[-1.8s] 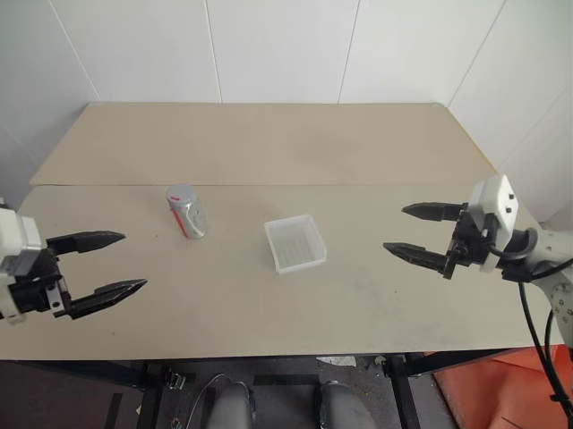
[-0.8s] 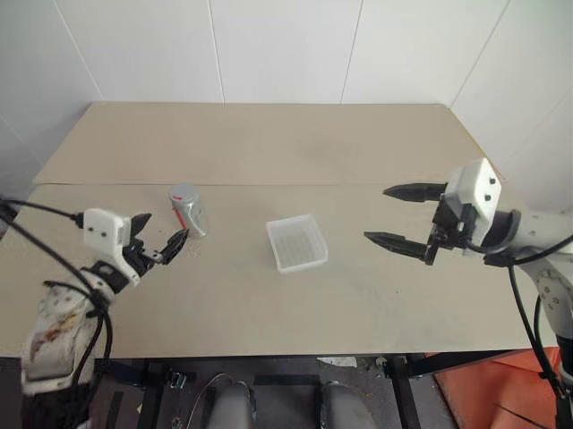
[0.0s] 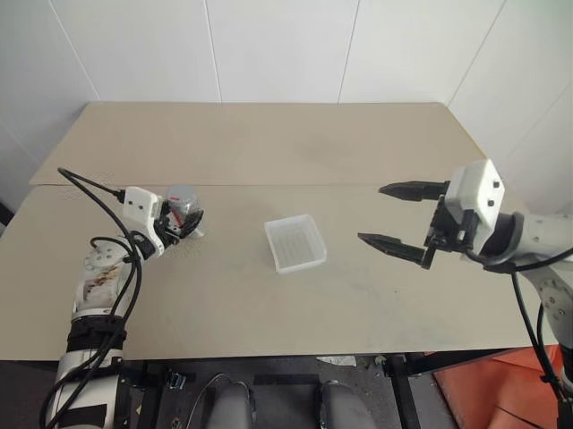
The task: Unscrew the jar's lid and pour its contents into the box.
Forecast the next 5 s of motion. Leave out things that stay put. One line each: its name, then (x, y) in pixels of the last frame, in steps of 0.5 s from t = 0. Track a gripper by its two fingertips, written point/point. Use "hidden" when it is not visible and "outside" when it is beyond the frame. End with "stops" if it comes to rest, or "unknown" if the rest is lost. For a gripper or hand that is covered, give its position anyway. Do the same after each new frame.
silver can-shaped jar: (187, 214) (198, 197) (220, 192) (244, 198) (247, 200) (252, 217) (248, 216) (245, 211) (243, 213) stops
grey lid with red mark: (181, 194) (190, 173) (213, 164) (239, 170) (243, 172) (249, 190) (245, 189) (241, 185) (240, 187) stops
left gripper: (173, 200)/(203, 211) (194, 186)/(214, 200) (221, 180)/(234, 199) (245, 183)/(257, 207) (249, 186)/(259, 210) (257, 203)/(261, 230) (253, 202)/(258, 227) (248, 197)/(256, 220) (246, 198)/(254, 221) stops
right gripper: (378, 190)/(357, 235) (351, 164)/(330, 212) (302, 147)/(279, 191) (246, 147)/(223, 181) (234, 157)/(220, 187) (226, 174)/(233, 214) (251, 161)/(248, 204) (246, 154)/(223, 192) (234, 157)/(207, 193) (245, 153)/(222, 194) (232, 147)/(204, 195)

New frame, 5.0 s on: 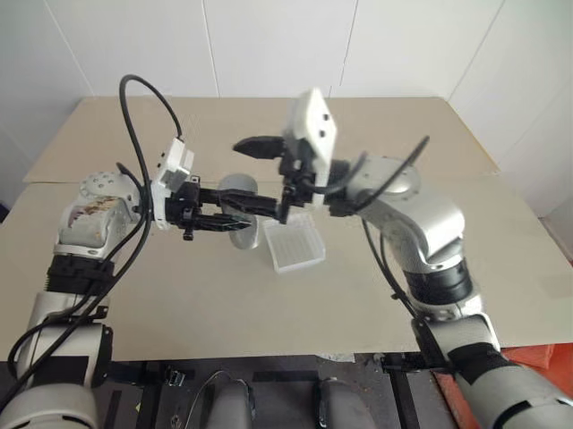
grey lid with red mark: (238, 189) (237, 188) (236, 187) (234, 187) (232, 187) (232, 187) (230, 187) (230, 189) (243, 174) (256, 159) (288, 164)
right gripper: (232, 147)/(204, 195) (237, 151)/(214, 196) (246, 155)/(226, 198) (238, 157)/(215, 198) (230, 159)/(204, 198) (231, 161)/(207, 200) (275, 153)/(252, 192) (246, 161)/(227, 207) (251, 151)/(233, 187) (256, 141)/(239, 167) (282, 152)/(266, 168)

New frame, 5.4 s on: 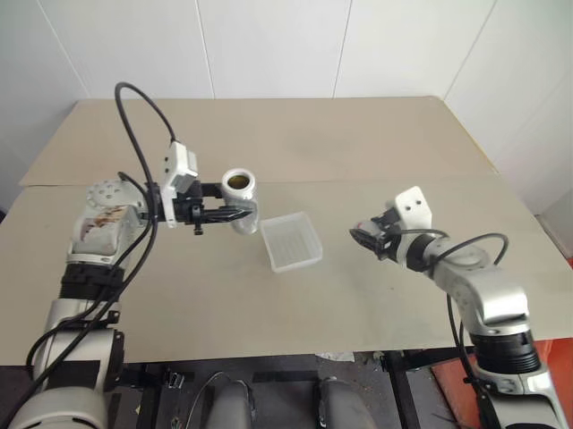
silver can-shaped jar: (241, 201) (252, 167) (284, 169) (291, 175) (253, 170) (240, 167) (262, 167) (283, 166) (248, 163) (232, 192) (227, 203)
grey lid with red mark: (368, 230) (372, 242) stops
left gripper: (244, 190)/(253, 211) (258, 154)/(259, 173) (296, 165)/(292, 177) (301, 170)/(296, 182) (256, 160)/(259, 177) (243, 160)/(250, 177) (269, 163)/(271, 178) (295, 165)/(293, 179) (249, 156)/(258, 170) (222, 188)/(247, 199) (204, 223)/(233, 239)
right gripper: (364, 221)/(349, 231) (373, 213)/(351, 228) (366, 208)/(346, 229) (358, 209)/(339, 232) (352, 208)/(332, 231) (349, 205)/(329, 228) (349, 202)/(329, 225) (349, 198)/(329, 222) (347, 196)/(327, 220) (345, 195)/(325, 218) (351, 201)/(331, 224)

